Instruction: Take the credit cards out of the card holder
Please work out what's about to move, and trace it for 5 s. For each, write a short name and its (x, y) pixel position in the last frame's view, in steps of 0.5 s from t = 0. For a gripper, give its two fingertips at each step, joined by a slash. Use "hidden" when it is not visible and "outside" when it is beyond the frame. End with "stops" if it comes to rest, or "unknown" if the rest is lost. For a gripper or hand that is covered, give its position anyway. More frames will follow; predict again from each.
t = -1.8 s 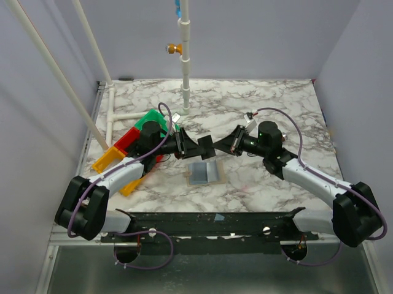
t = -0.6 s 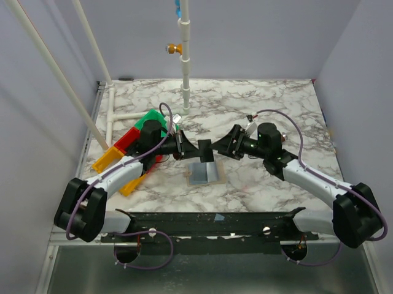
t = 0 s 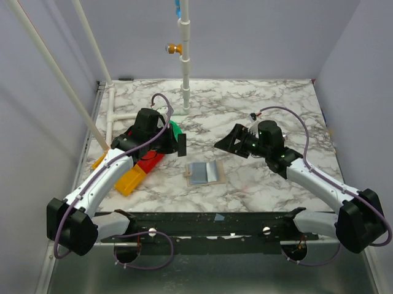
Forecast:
robot's left gripper: (181, 148)/(181, 148) (150, 147)/(150, 147) (132, 147)/(132, 147) (132, 141)/(132, 141) (135, 144)/(135, 144) (136, 147)/(136, 147) (134, 143)/(137, 146) (128, 138)/(139, 147) (127, 137)/(143, 149) (133, 135)/(154, 141) (163, 150)/(184, 151)

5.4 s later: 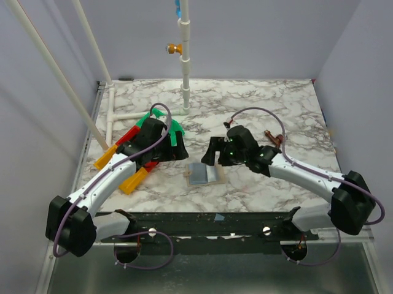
robot's left gripper: (169, 157)/(188, 155) (163, 154)/(183, 151) (163, 157)/(182, 153) (163, 157)/(182, 154) (166, 159)/(184, 156) (174, 162)/(191, 160) (186, 165)/(200, 161) (194, 170)/(206, 165) (200, 171)/(211, 166) (206, 167)/(217, 162) (211, 169)/(223, 164)
robot's right gripper: (203, 160)/(218, 160) (194, 173)/(210, 170) (195, 173)/(209, 170) (197, 174)/(207, 172) (202, 172)/(203, 172) (207, 174)/(208, 173) (209, 173)/(209, 173) (209, 173)/(209, 173) (209, 173)/(210, 173) (215, 166)/(218, 166) (221, 163)/(225, 164)

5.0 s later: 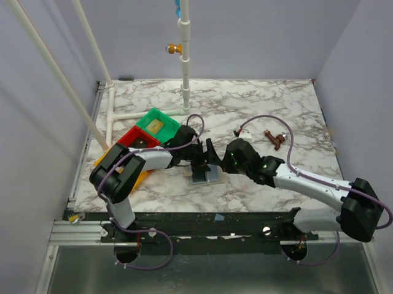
robot's left gripper: (211, 169)/(223, 164) (211, 168)/(224, 163) (211, 167)/(224, 162) (203, 163)/(217, 158) (192, 172)/(207, 168) stops
robot's right gripper: (221, 163)/(225, 163) (217, 173)/(218, 173) (214, 173)/(214, 173) (214, 175)/(215, 175) (214, 175)/(214, 175) (214, 174)/(214, 174) (211, 172)/(213, 173) (206, 172)/(208, 173) stops

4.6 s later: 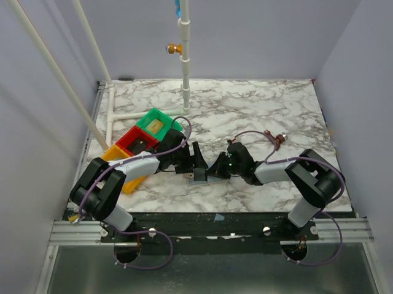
black credit card: (200, 173) (200, 173) (200, 173) (200, 172) (201, 172) (203, 172) (204, 172) (206, 172) (208, 172) (211, 171) (215, 171)
robot's right gripper: (206, 173)/(207, 173) (207, 173)/(208, 173) (205, 172)/(208, 173) (204, 172)/(207, 173) (207, 173)/(208, 173) (209, 173)/(209, 173) (211, 173)/(211, 173) (213, 173)/(213, 173) (216, 172)/(216, 172) (218, 171)/(218, 171) (221, 172)/(221, 172)

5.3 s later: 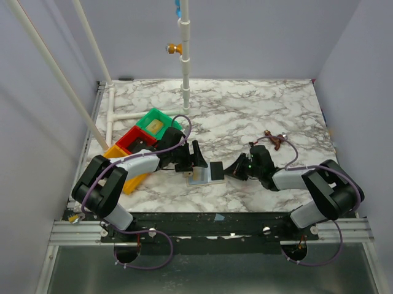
black credit card: (217, 171) (216, 167) (215, 163) (213, 159) (211, 155) (208, 151) (205, 148) (190, 141) hidden hidden hidden
robot's left gripper: (192, 169)/(206, 165) (191, 168)/(205, 165) (194, 158)/(209, 156) (199, 160)/(212, 157) (208, 161)/(215, 156) (212, 156)/(215, 153) (212, 158)/(212, 158) (193, 145)/(193, 145) (150, 142)/(150, 142) (140, 139)/(140, 139) (136, 143)/(136, 143)
robot's right gripper: (224, 171)/(224, 171) (223, 168)/(223, 168) (221, 163)/(221, 163) (220, 161)/(220, 161) (218, 154)/(218, 154) (218, 154)/(218, 154) (216, 152)/(220, 156) (217, 151)/(226, 155) stops

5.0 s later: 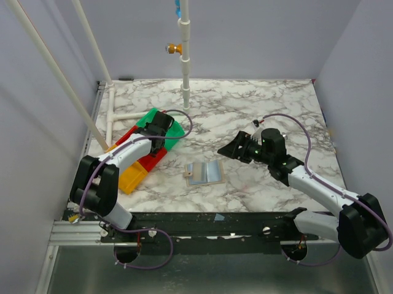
robot's left gripper: (136, 143)/(136, 143) (133, 145)/(133, 145) (132, 144)/(132, 144) (129, 143)/(133, 145) (122, 138)/(139, 147) (125, 133)/(145, 139) (139, 137)/(162, 137) (157, 151)/(178, 148) (161, 152)/(181, 149) stops
robot's right gripper: (219, 151)/(228, 154) (219, 152)/(229, 155) (219, 152)/(229, 155) (219, 152)/(229, 155) (219, 152)/(229, 155) (219, 152)/(229, 156) (218, 157)/(230, 160) (202, 164)/(217, 163) (196, 173)/(208, 171) (195, 174)/(204, 171) (196, 175)/(205, 173)

